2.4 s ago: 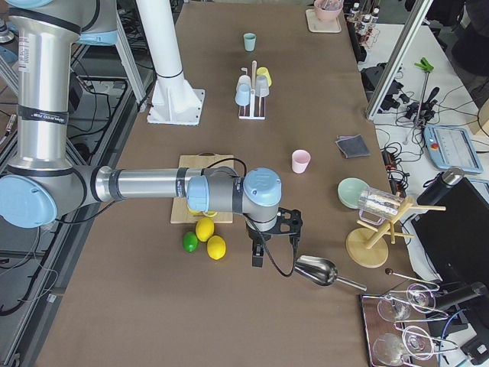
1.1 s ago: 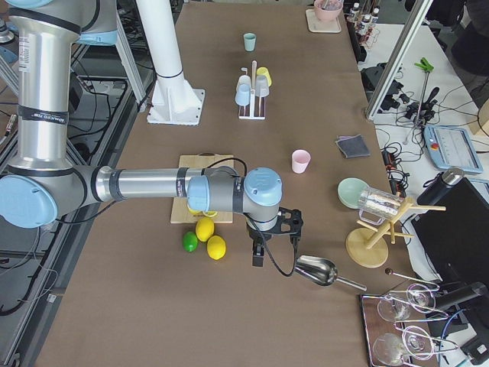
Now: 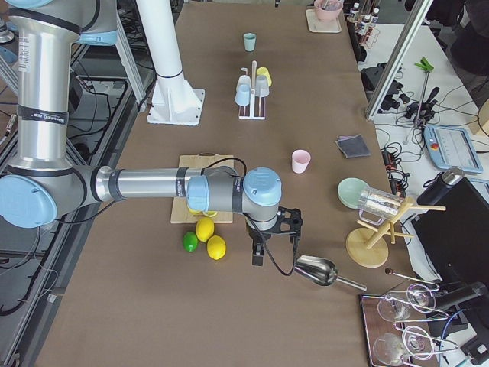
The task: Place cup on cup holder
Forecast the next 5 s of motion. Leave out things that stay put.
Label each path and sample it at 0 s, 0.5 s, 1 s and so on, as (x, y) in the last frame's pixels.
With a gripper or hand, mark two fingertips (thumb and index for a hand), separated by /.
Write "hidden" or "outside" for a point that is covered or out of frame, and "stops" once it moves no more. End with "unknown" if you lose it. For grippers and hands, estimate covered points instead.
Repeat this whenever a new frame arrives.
robot's left gripper: (277, 0)/(277, 7) (278, 4)/(278, 12) (280, 9)/(280, 17) (280, 16)/(279, 24) (279, 23)/(278, 32) (279, 27)/(276, 36) (281, 28)/(275, 37) (284, 28)/(278, 37) (283, 29)/(277, 38) (283, 32)/(277, 40) (279, 36)/(272, 44)
robot's right gripper: (261, 233)/(259, 260) (261, 233)/(258, 260) (263, 232)/(260, 259) (270, 211)/(267, 236) (278, 179)/(278, 201) (284, 156)/(286, 175) (291, 150)/(295, 167) (315, 142)/(320, 157) (328, 137)/(335, 152) (333, 140)/(341, 155) (327, 145)/(336, 160)

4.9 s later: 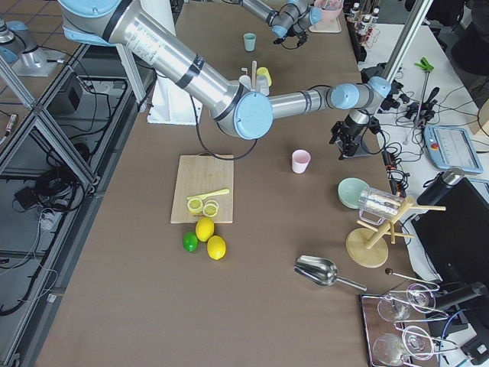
pink cup: (301, 161) (301, 161) (301, 161) (301, 161) (301, 161) (301, 161) (301, 161) (301, 161) (302, 161) (303, 160) (313, 151)
robot's left gripper: (280, 35)/(274, 43) (275, 38)/(268, 45) (268, 40)/(261, 46) (265, 38)/(257, 44) (262, 39)/(254, 45) (261, 39)/(253, 43) (258, 37)/(250, 42) (256, 36)/(248, 41) (255, 37)/(247, 42) (253, 37)/(245, 42) (250, 36)/(242, 41)
robot's right gripper: (331, 144)/(339, 159) (323, 146)/(332, 161) (317, 146)/(327, 160) (311, 148)/(321, 162) (304, 153)/(314, 166) (301, 155)/(311, 169) (297, 156)/(308, 170) (295, 157)/(306, 170) (294, 159)/(305, 172) (295, 161)/(303, 171) (304, 153)/(313, 162)

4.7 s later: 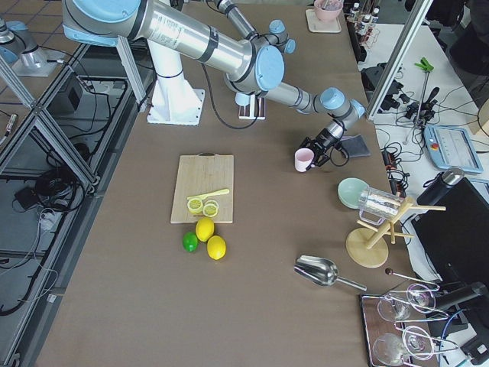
pink cup: (304, 160) (320, 145) (331, 134) (330, 130) (330, 126) (328, 122) (326, 120) (324, 106) (321, 96) (317, 88) (310, 83)
mint green cup: hidden hidden hidden hidden (284, 37) (287, 36) (293, 35) (280, 28) (270, 30) (261, 34) (255, 41)
robot's left gripper: (252, 37)/(243, 42) (249, 35)/(241, 40) (249, 34)/(242, 39) (254, 31)/(248, 35) (276, 30)/(268, 34) (292, 34)/(282, 38) (295, 33)/(284, 38) (285, 28)/(273, 33) (273, 29)/(261, 33) (265, 34)/(252, 38) (260, 47)/(247, 49)
robot's right gripper: (298, 159)/(306, 169) (311, 146)/(320, 156) (329, 133)/(338, 143) (331, 130)/(341, 140) (330, 124)/(339, 134) (327, 124)/(337, 132) (324, 115)/(334, 123) (325, 99)/(336, 106) (324, 87)/(335, 95) (317, 81)/(328, 91) (310, 78)/(320, 88)

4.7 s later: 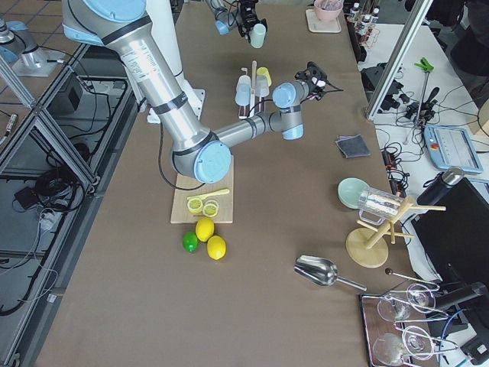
pink cup: (315, 84) (307, 81) (296, 78) (282, 75) (276, 74) (277, 75) (276, 74) (273, 75) (271, 76) (268, 77) (266, 81)
mint green cup: (258, 35) (252, 46) (248, 55) (245, 60) (244, 60) (244, 71) stops
robot's left gripper: (263, 39)/(250, 42) (257, 52)/(244, 53) (254, 60)/(241, 61) (251, 62)/(237, 64) (250, 63)/(236, 65) (251, 62)/(235, 64) (255, 52)/(238, 55) (280, 29)/(266, 34) (292, 17)/(284, 23) (285, 1)/(284, 6) outside
robot's right gripper: (313, 78)/(323, 88) (309, 76)/(318, 86) (292, 71)/(301, 81) (279, 68)/(290, 76) (272, 68)/(284, 75) (275, 68)/(286, 75) (271, 68)/(283, 74) (267, 70)/(279, 76) (265, 71)/(276, 77) stops

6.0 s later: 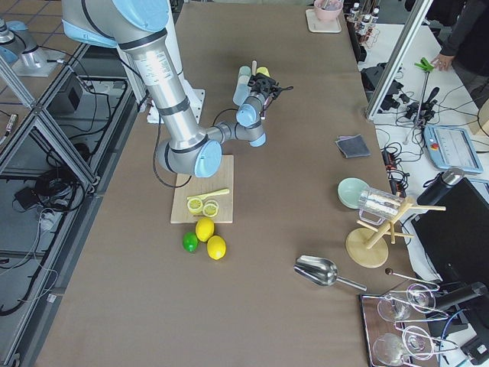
human hand: (431, 63)/(435, 68) (451, 59)/(455, 65) (471, 55)/(475, 61) outside outside outside outside outside outside outside outside
robot's right gripper: (261, 74)/(278, 83) (269, 74)/(286, 82) (299, 88)/(314, 99) (303, 107)/(316, 119) (298, 125)/(306, 138) (291, 145)/(295, 159) (278, 182)/(282, 200) (262, 211)/(264, 235) (251, 226)/(250, 252) stops

